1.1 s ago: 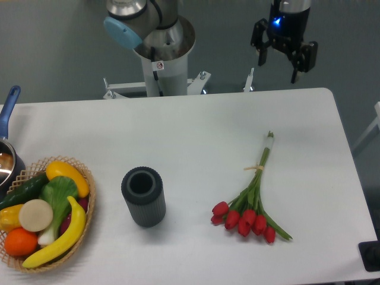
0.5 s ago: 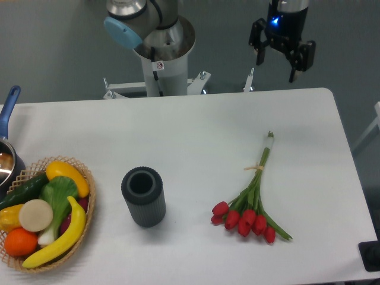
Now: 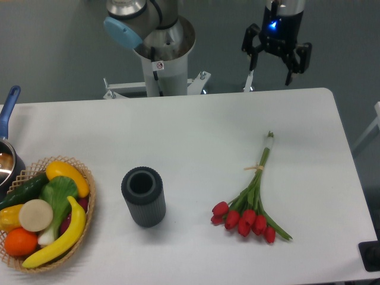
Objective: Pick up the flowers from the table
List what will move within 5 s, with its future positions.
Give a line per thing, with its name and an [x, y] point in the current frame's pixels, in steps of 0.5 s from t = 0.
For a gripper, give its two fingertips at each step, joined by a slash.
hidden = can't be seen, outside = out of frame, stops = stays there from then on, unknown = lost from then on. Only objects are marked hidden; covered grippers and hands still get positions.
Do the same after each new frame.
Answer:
gripper: [286, 83]/[253, 69] [280, 93]/[248, 81] [280, 128]/[246, 118] [273, 152]/[241, 142] [271, 170]/[241, 159] [272, 182]/[242, 170] [270, 192]/[241, 179] [267, 193]/[239, 181] [262, 193]/[244, 186] [259, 193]/[246, 187] [263, 194]/[250, 189]

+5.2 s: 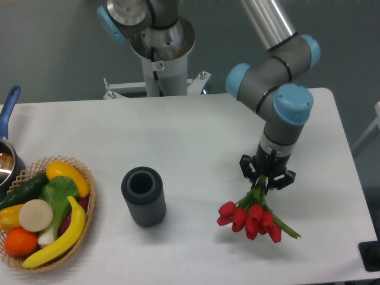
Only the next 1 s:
bunch of red tulips: [258, 194] [253, 185] [253, 173]
gripper: [265, 191]/[252, 186] [265, 186]/[250, 181] [259, 177]/[242, 172]

